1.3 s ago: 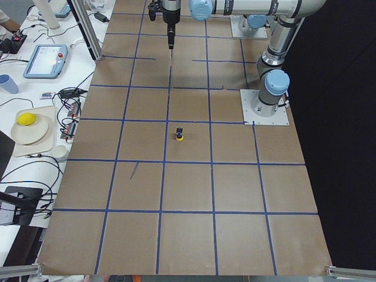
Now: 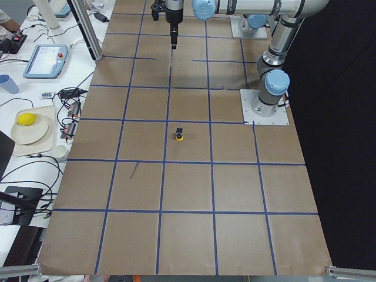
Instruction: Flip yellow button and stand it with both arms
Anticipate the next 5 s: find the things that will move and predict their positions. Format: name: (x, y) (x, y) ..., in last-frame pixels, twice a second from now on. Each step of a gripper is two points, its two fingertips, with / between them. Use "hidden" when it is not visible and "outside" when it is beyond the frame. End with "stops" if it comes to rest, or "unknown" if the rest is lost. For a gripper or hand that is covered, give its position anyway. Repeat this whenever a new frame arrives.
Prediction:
robot's left gripper: (174, 50)/(174, 38) (174, 50)/(174, 39) (173, 50)/(173, 39) (173, 50)/(172, 39) (175, 57)/(174, 45) (177, 88)/(175, 74) (175, 119)/(174, 104) (180, 139)/(181, 124) (181, 141)/(183, 126) stops

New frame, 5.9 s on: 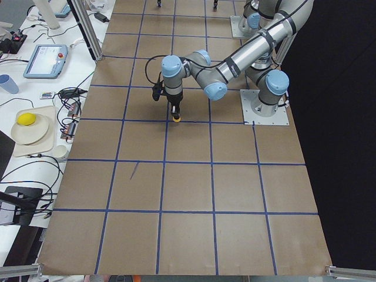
yellow push button with black body: (176, 117) (173, 90) (172, 69) (173, 55) (173, 47) hidden hidden hidden hidden hidden hidden
robot's left gripper: (177, 116)/(178, 110) (173, 88)/(174, 83) (171, 66)/(172, 61) (174, 55)/(175, 50) (175, 48)/(175, 43) (172, 36)/(172, 30) (175, 24)/(174, 17) (179, 11)/(178, 4) (181, 4)/outside stops
robot's right gripper: outside outside (174, 2)/outside outside outside outside outside outside outside outside outside

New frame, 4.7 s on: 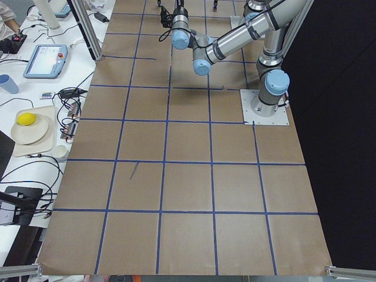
robot's left gripper: (181, 3)/outside (181, 3)/outside (181, 3)/outside (181, 3)/outside (181, 2)/outside (182, 4)/outside (180, 8)/outside (165, 14)/outside (154, 24)/(148, 6) (158, 32)/(150, 15) (175, 46)/(167, 32)

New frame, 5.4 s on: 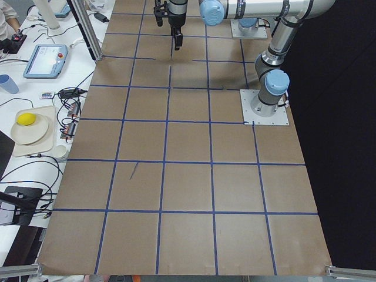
robot's right gripper: outside outside outside (183, 1)/outside (181, 0)/outside outside outside outside outside outside outside

